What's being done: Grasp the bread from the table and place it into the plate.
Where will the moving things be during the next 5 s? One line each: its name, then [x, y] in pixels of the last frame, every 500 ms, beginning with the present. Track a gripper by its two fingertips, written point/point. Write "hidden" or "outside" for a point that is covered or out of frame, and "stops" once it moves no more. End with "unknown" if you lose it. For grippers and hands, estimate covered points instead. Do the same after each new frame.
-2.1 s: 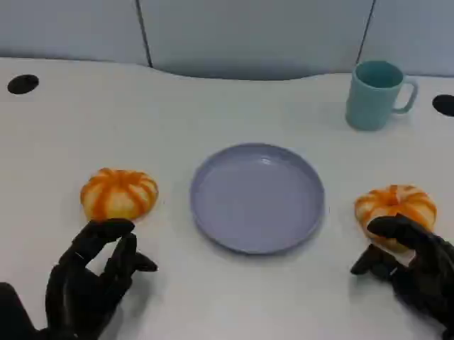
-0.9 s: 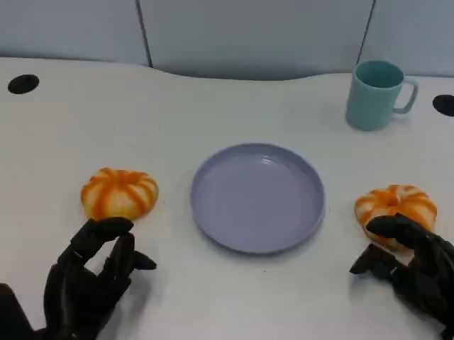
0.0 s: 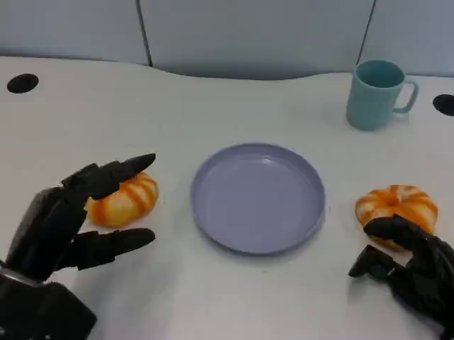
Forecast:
orange striped bread roll: [119, 195] [119, 195] [119, 195] [119, 195] [121, 195] [123, 195] [124, 197] [121, 190] [126, 161] [178, 140] [243, 152]
left gripper: [154, 235]/[155, 157] [133, 221]/[151, 139] [125, 211]/[150, 131] [118, 209]/[133, 154] [116, 215]/[134, 177] [120, 220]/[139, 178] [126, 223]/[143, 181] [129, 214]/[139, 176] [138, 188]/[141, 150] [185, 170]/[191, 131] [243, 181]/[257, 145]
right gripper: [349, 274]/[364, 228] [348, 274]/[362, 228] [346, 277]/[360, 231] [346, 278]/[360, 232] [348, 278]/[362, 232] [352, 283]/[367, 237] [355, 289]/[372, 244] [355, 290]/[371, 244] [353, 289]/[369, 242] [351, 288]/[365, 240] [348, 287]/[361, 239]

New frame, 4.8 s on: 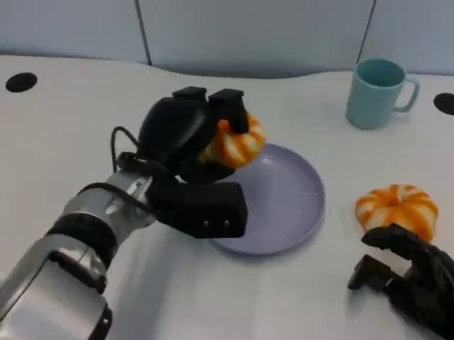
orange striped bread roll: [231, 140] [261, 170] [268, 189] [265, 195] [257, 201] stops
left gripper: [233, 170]/[244, 132] [257, 199]/[275, 164] [260, 214]/[285, 183] [254, 220]/[290, 185] [261, 198]/[303, 138] [257, 188]/[275, 115] [247, 191]/[260, 118] [205, 202]/[187, 156] [173, 242]/[139, 195] [168, 260]/[139, 215] [166, 275]/[141, 229]
right gripper: [348, 287]/[362, 239] [347, 287]/[359, 239] [347, 288]/[359, 240] [345, 288]/[358, 240] [345, 288]/[357, 240] [344, 288]/[356, 239] [344, 288]/[355, 239] [340, 287]/[353, 239] [340, 288]/[353, 239] stops

